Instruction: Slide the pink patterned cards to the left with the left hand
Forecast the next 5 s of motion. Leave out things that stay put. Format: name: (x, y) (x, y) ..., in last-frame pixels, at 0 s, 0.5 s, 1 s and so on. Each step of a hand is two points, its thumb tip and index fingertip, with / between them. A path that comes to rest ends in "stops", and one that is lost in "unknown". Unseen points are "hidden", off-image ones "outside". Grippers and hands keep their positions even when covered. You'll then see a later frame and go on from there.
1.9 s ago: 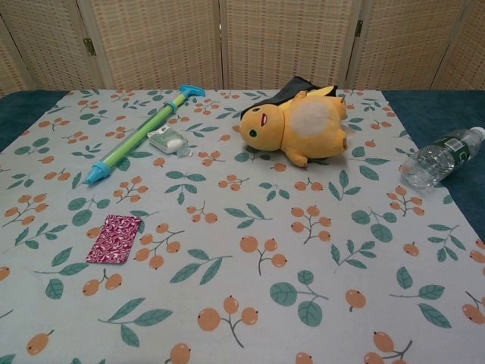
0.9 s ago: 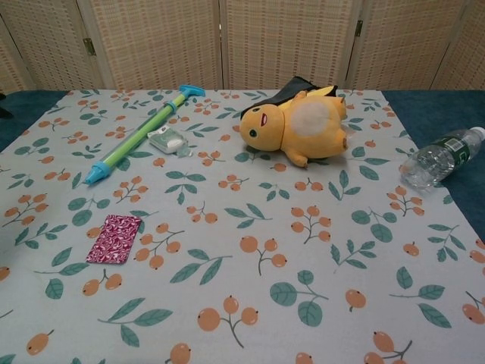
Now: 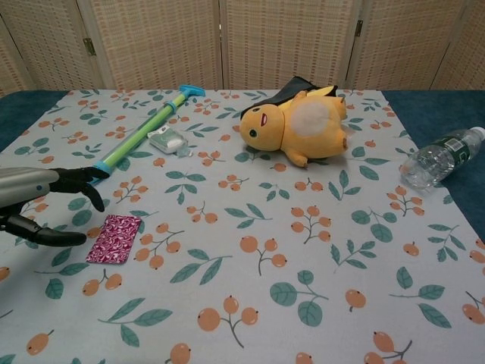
pink patterned card: (114, 239) (114, 239) (114, 239) (102, 238) (83, 238) (83, 238) (65, 239) (47, 240) (44, 240) (32, 242) (29, 241)
pink patterned card: (114, 240) (114, 240) (114, 240) (108, 239) (99, 238) (99, 238) (79, 239) (60, 240) stops
five-fingered robot hand: (84, 239)/(102, 210) (100, 259)/(117, 229) (113, 267)/(126, 237) (98, 264)/(110, 235) (70, 258)/(81, 231) (103, 265)/(112, 237) (81, 265)/(91, 238) (57, 263)/(67, 237) (45, 261)/(54, 236) (23, 259)/(31, 236) (31, 266)/(42, 239)

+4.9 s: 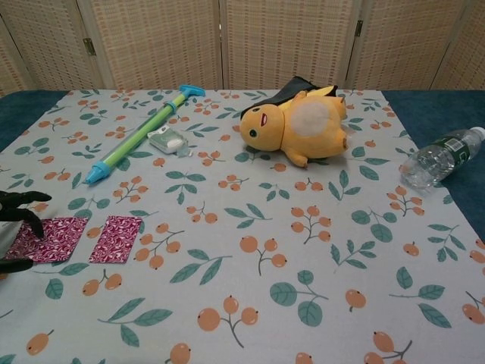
pink patterned card: (32, 241) (18, 239) (4, 246) stops
pink patterned card: (116, 240) (116, 240) (116, 240) (116, 240) (116, 240) (116, 240) (116, 240) (109, 235) (63, 219) (1, 226) (0, 238)
five-fingered robot hand: (31, 264)/(42, 237) (30, 273)/(41, 244) (19, 268)/(32, 236) (35, 262)/(58, 216) (66, 267)/(98, 210) (96, 268)/(123, 212) (108, 268)/(130, 215) (103, 261)/(120, 212) (58, 243)/(74, 194) (0, 251)/(7, 203) (0, 264)/(4, 215)

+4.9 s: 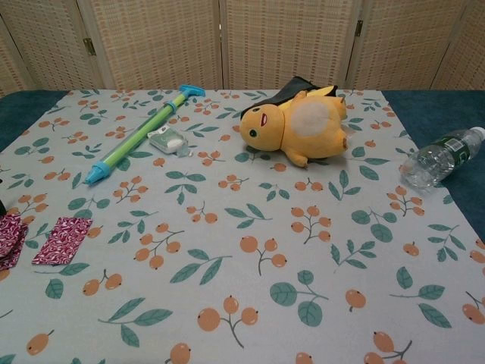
pink patterned card: (62, 241) (62, 241) (62, 241) (62, 241) (62, 241) (62, 241) (63, 241) (61, 239) (17, 224) (1, 234) (2, 239)
pink patterned card: (0, 237) (2, 245) stops
five-fingered robot hand: (0, 262)/(4, 214) (0, 270)/(3, 221) (0, 272)/(11, 223) (0, 271)/(16, 210) (23, 271)/(52, 209) (43, 271)/(74, 212) (48, 267)/(76, 215) (44, 264)/(71, 215) (0, 249)/(25, 200) (0, 259)/(3, 211) (0, 265)/(4, 216)

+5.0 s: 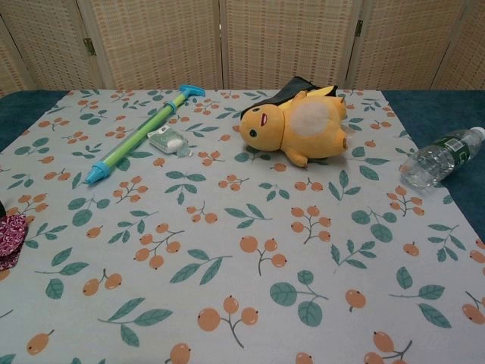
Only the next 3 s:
five-fingered robot hand: (0, 265)/(4, 216) (0, 269)/(2, 220) (0, 269)/(5, 220) (0, 270)/(4, 221) (0, 273)/(6, 217) (0, 206)/(8, 150) outside

